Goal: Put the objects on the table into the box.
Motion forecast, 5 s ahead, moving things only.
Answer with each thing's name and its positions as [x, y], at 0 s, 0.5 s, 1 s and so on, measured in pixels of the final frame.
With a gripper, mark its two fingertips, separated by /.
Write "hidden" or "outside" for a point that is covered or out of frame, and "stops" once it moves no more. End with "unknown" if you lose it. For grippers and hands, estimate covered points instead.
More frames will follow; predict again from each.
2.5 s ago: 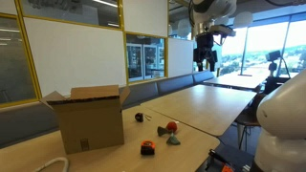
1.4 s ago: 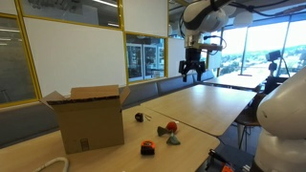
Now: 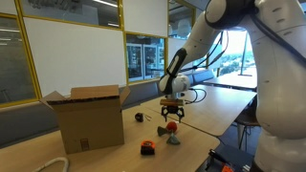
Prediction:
red plush radish with green leaves: [170, 132] [170, 132] [170, 132] [170, 131] [169, 118] [156, 98] [139, 78] [116, 72] [113, 87] [116, 91] [115, 95]
gripper: [180, 122]/[167, 121] [177, 126]/[166, 125] [178, 131]/[168, 130] [174, 130]/[171, 129] [170, 114]/[169, 114] [159, 92]/[158, 92] [138, 72]/[136, 72] [110, 66]/[108, 66] [109, 86]/[107, 86] [116, 94]/[111, 95] [122, 93]/[110, 95]

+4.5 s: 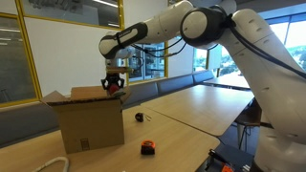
gripper: [116, 94]/[111, 95] [122, 93]/[110, 95] [128, 87]/[115, 90] [138, 64]/[124, 67] [145, 66]/[131, 68] [148, 93]/[132, 96] [160, 123]/[144, 125] [163, 135]/[147, 135] [161, 137]/[145, 137] [158, 139]/[143, 139] [157, 144]/[142, 143]

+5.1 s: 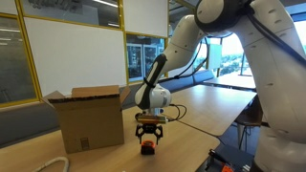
orange and black tape measure: [148, 148] [148, 148] [147, 148] [147, 148] [148, 139] [150, 122] [152, 106] [139, 88] [123, 71] [110, 78] [110, 91]
gripper: [157, 144]/[141, 144] [157, 145]/[142, 145] [156, 146]/[141, 146] [156, 148]/[142, 148] [156, 148]/[142, 148] [157, 135]/[144, 135] [159, 108]/[146, 109] [155, 79]/[141, 81] [133, 64]/[118, 66] [117, 76]/[103, 79] [115, 92]/[103, 96]

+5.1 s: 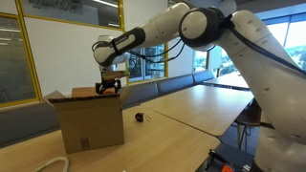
gripper: [116, 95]/[104, 99] [121, 98]/[108, 102] [126, 85]/[113, 88] [144, 71]/[131, 73] [164, 82]/[152, 84] [162, 96]/[151, 98] [153, 101]/[144, 104] [147, 103]/[140, 107] [145, 109]/[139, 113] [144, 112]/[139, 116] [144, 113]/[141, 119]

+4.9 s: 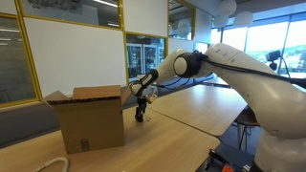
small black tape measure with strap: [139, 117] [139, 117] [139, 117] [139, 117] [139, 117] [139, 117] [139, 118] [140, 115] [142, 108] [143, 96] [138, 81]
gripper: [144, 113]/[140, 118] [146, 114]/[145, 120] [147, 112]/[146, 119] [144, 111]/[142, 118] [140, 112]/[138, 119] [141, 114]/[139, 121] [140, 117]/[139, 120] [142, 115]/[141, 118] [144, 109]/[142, 111] [146, 97]/[145, 99] [141, 80]/[139, 83]

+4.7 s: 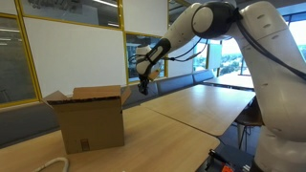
small black tape measure with strap: [143, 90] [133, 73] [118, 69] [111, 85] [112, 97] hidden hidden hidden hidden hidden hidden
gripper: [146, 89]/[143, 92] [135, 72]/[132, 75] [119, 66]/[116, 70] [114, 85]/[111, 88] [114, 101]/[110, 104] [118, 100]/[109, 106] [125, 89]/[116, 95] [128, 77]/[117, 84] [125, 90]/[112, 99] [118, 111]/[105, 123] [109, 138]/[96, 154]

